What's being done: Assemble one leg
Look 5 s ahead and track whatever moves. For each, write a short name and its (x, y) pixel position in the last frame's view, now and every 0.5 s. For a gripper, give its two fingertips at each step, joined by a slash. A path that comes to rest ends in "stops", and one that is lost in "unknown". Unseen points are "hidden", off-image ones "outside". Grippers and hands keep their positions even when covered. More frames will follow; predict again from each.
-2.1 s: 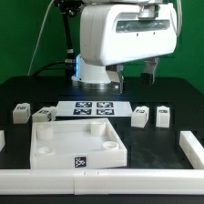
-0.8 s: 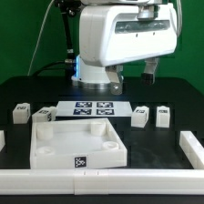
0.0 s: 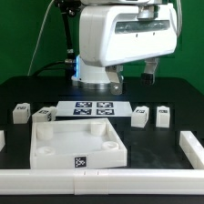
white square tabletop: (77, 144) (77, 144) (77, 144) (77, 144) (77, 144) (77, 144) (77, 144) (75, 144) (72, 144) (72, 144) (103, 147)
gripper: (122, 92)/(145, 85) (112, 97)/(126, 88) (107, 106)/(117, 95) (104, 109)/(109, 98) (92, 118)/(91, 106) (84, 124)/(81, 112) (76, 131)/(74, 119) (76, 129)/(75, 121) (75, 126)/(75, 124) (76, 126)/(76, 124) (108, 128)/(108, 127)

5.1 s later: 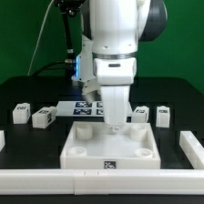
white square tabletop: (111, 147) (120, 148) (140, 151) (147, 152) stops
gripper: (114, 129)/(114, 128) (118, 130)/(118, 128) (142, 133)/(142, 132) (145, 135)/(144, 134) (146, 141)/(142, 129) (146, 142)/(141, 128) (145, 129)/(144, 116) (142, 124)/(145, 111) (136, 120)/(154, 111) (134, 118)/(160, 112) (143, 116)/(173, 114)

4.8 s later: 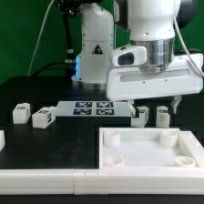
white table leg: (163, 117) (163, 117) (163, 117) (163, 117) (163, 117) (163, 117) (163, 117) (163, 117) (164, 117) (166, 117) (168, 114)
gripper: (138, 117)/(167, 113) (150, 114)/(179, 114) (146, 112)/(175, 112) (150, 108)/(179, 107) (149, 109)/(178, 109) (153, 109)/(181, 108) (153, 111)/(181, 110) (152, 115)/(180, 114) (155, 116)/(177, 115) (160, 115)/(172, 115) (162, 112)/(174, 111)

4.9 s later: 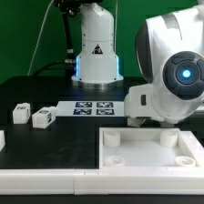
white table leg: (166, 117) (173, 101) (178, 100) (173, 102) (178, 104) (183, 105) (187, 106) (185, 109) (181, 120) (185, 131) (187, 138)
gripper: (160, 115)/(172, 115) (167, 97)/(179, 96) (170, 101)/(183, 100) (166, 103)/(180, 102) (171, 94)/(186, 93) (165, 98)/(180, 96) (176, 106)/(193, 103) (174, 108)/(191, 105) (171, 117)/(188, 114) (176, 131)/(193, 128) (176, 139)/(193, 136)

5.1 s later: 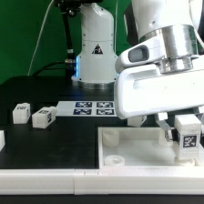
gripper: (176, 139)/(194, 136) (177, 140)/(195, 137) (166, 142)/outside (165, 130)/(202, 123) (169, 128)/outside (165, 124)/outside (166, 130)/outside (164, 132)/outside (174, 130)/(193, 127) (174, 126)/(193, 127) (182, 125)/(195, 130)

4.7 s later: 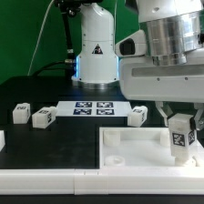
gripper: (177, 126)/(194, 128) (182, 125)/(196, 130) (163, 127)/outside (166, 130)/outside (172, 131)/(202, 125) (177, 130)/(194, 127) (174, 129)/(193, 130) (179, 127)/(193, 131) (175, 126)/(200, 132) (165, 130)/outside (168, 133)/(202, 127)

